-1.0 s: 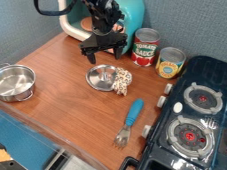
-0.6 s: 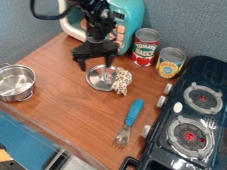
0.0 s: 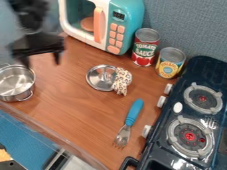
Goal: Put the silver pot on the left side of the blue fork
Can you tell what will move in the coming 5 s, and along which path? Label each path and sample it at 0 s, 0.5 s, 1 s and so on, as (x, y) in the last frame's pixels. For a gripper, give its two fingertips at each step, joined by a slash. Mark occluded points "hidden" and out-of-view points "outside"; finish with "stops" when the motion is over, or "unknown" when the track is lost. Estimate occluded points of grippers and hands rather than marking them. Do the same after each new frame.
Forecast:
silver pot: (15, 83) (15, 83) (15, 83) (15, 83) (15, 83) (25, 81) (29, 77) (43, 72) (73, 81) (96, 106) (103, 112)
black robot gripper: (28, 69)/(57, 65) (0, 96)/(26, 88) (0, 101)/(23, 92) (0, 99)/(18, 90) (0, 102)/(17, 92) (5, 95)/(13, 91) (7, 89)/(12, 86) (19, 80)/(24, 77) (47, 88)/(53, 85) (70, 109)/(76, 107) (77, 117)/(83, 116)

